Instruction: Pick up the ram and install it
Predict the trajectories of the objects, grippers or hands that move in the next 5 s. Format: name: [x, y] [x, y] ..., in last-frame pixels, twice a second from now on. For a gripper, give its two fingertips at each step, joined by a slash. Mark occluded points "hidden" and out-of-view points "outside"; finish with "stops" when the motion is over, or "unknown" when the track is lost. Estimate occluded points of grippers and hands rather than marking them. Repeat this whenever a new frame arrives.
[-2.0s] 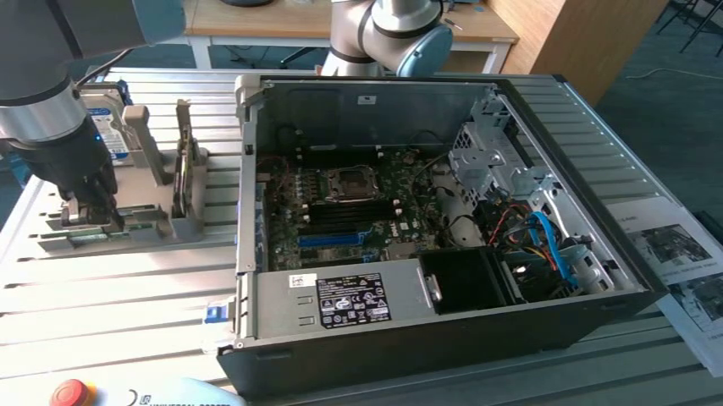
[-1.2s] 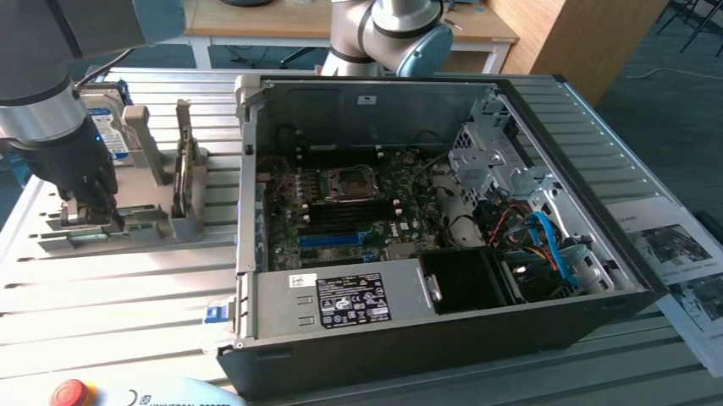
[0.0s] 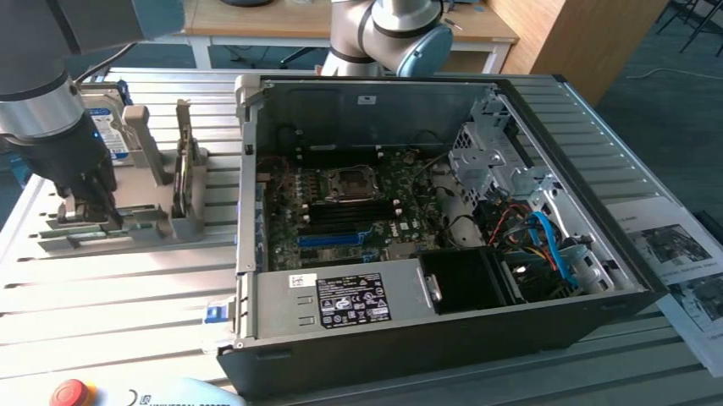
green RAM stick: [97, 232] [95, 229] [93, 226] [91, 223] [89, 220] [84, 216] [82, 212] [79, 208] [75, 204] [71, 200] [66, 193]
gripper: [114, 227]/[114, 228] [113, 225]/[112, 226] [111, 222]/[110, 223] [109, 219]/[109, 220] [107, 215]/[106, 216] [104, 211]/[104, 212] [101, 207]/[101, 208] [99, 203]/[98, 204] [96, 199]/[96, 200] [93, 194]/[93, 195] [90, 188]/[89, 189]

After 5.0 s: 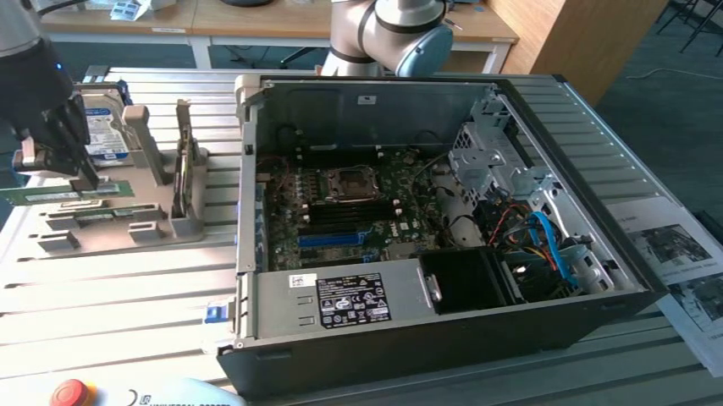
green RAM stick: [66, 193] [62, 189] [58, 184] [54, 178] [49, 171] [44, 164] [40, 157] [34, 151] [29, 144] [24, 137] [19, 131]
gripper: [90, 188]/[89, 189] [86, 183]/[86, 184] [83, 178]/[83, 180] [80, 174]/[80, 175] [75, 167]/[75, 168] [71, 161]/[71, 162] [66, 154]/[66, 155] [62, 147]/[61, 148] [57, 140]/[56, 141] [52, 133]/[51, 134] [48, 127]/[47, 128]

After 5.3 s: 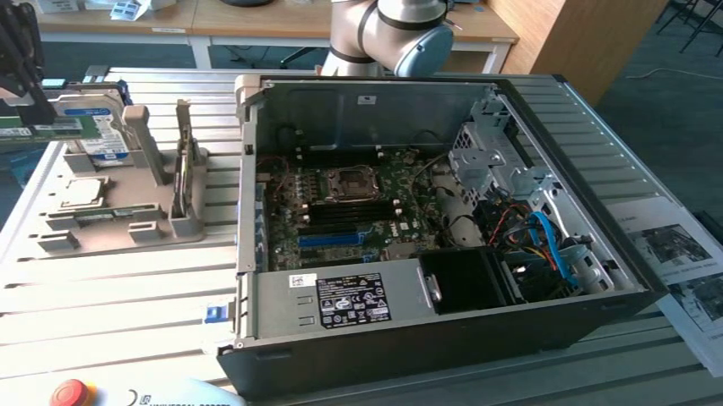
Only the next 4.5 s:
green RAM stick: [17, 127] [13, 123] [11, 121] [11, 121] [16, 121] [22, 121] [27, 121] [35, 121] [41, 121] [48, 121]
gripper: [46, 124]/[45, 125] [42, 119]/[42, 120] [41, 117]/[40, 118] [41, 117]/[41, 118] [46, 117]/[45, 118] [51, 116]/[50, 117] [57, 116]/[56, 117] [62, 116]/[62, 117] [69, 116]/[68, 117] [74, 116]/[74, 117]

